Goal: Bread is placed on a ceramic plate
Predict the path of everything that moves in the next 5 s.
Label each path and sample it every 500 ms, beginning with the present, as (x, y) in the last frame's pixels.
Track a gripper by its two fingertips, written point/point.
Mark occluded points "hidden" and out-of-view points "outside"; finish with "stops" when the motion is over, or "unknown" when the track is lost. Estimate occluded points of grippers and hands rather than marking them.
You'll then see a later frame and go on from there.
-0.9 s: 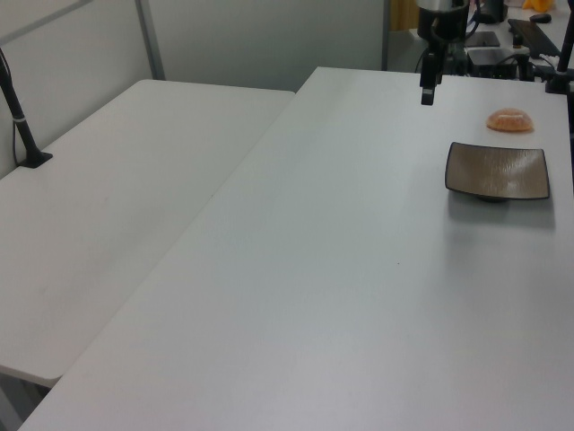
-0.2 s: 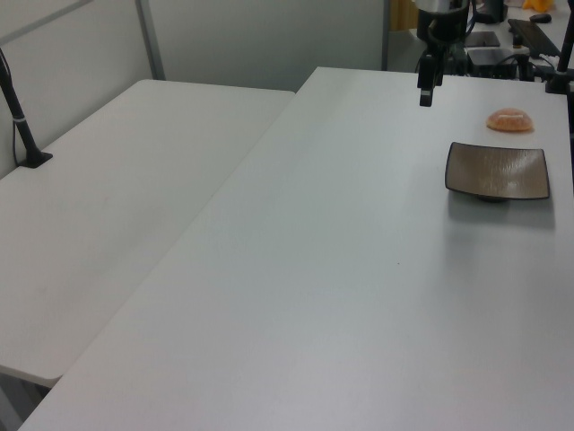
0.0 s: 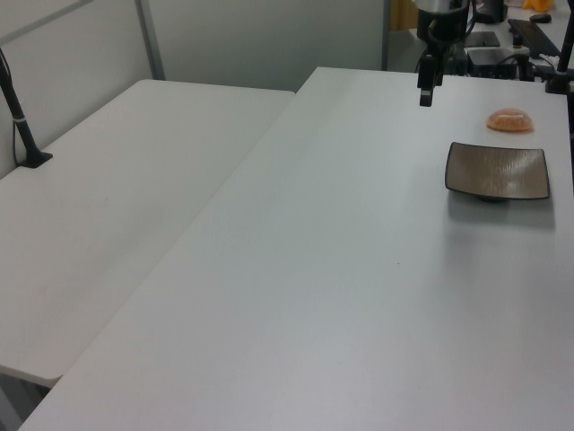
bread roll: (510, 120) (510, 120) (510, 120) (510, 120) (510, 120) (510, 120) (510, 120) (509, 119) (500, 96) (480, 96) (477, 116)
gripper: (435, 86)/(425, 105) (443, 75)/(432, 93) (465, 53)/(456, 71) (497, 58)/(492, 76) (512, 91)/(509, 109) (515, 102)/(511, 121) (515, 109)/(512, 125) (513, 113)/(512, 122) (507, 92)/(505, 99) (482, 91)/(480, 97) (483, 112)/(482, 118)

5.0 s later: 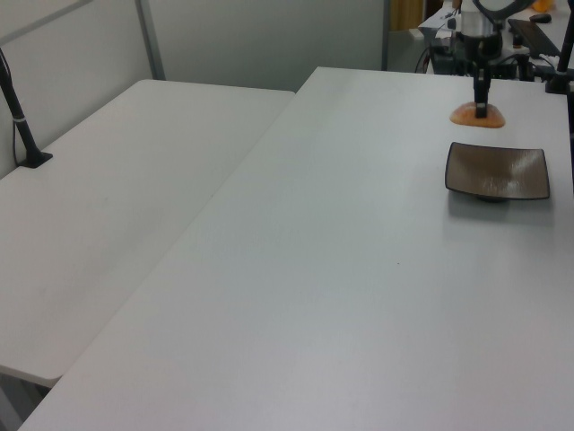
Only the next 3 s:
bread roll: (477, 115) (494, 151) (493, 171) (492, 177) stops
gripper: (483, 111)/(482, 118) (498, 144)/(499, 151) (492, 148)/(493, 162) (480, 131)/(478, 146) (454, 71)/(443, 80) (440, 63)/(430, 83) (436, 65)/(426, 84)

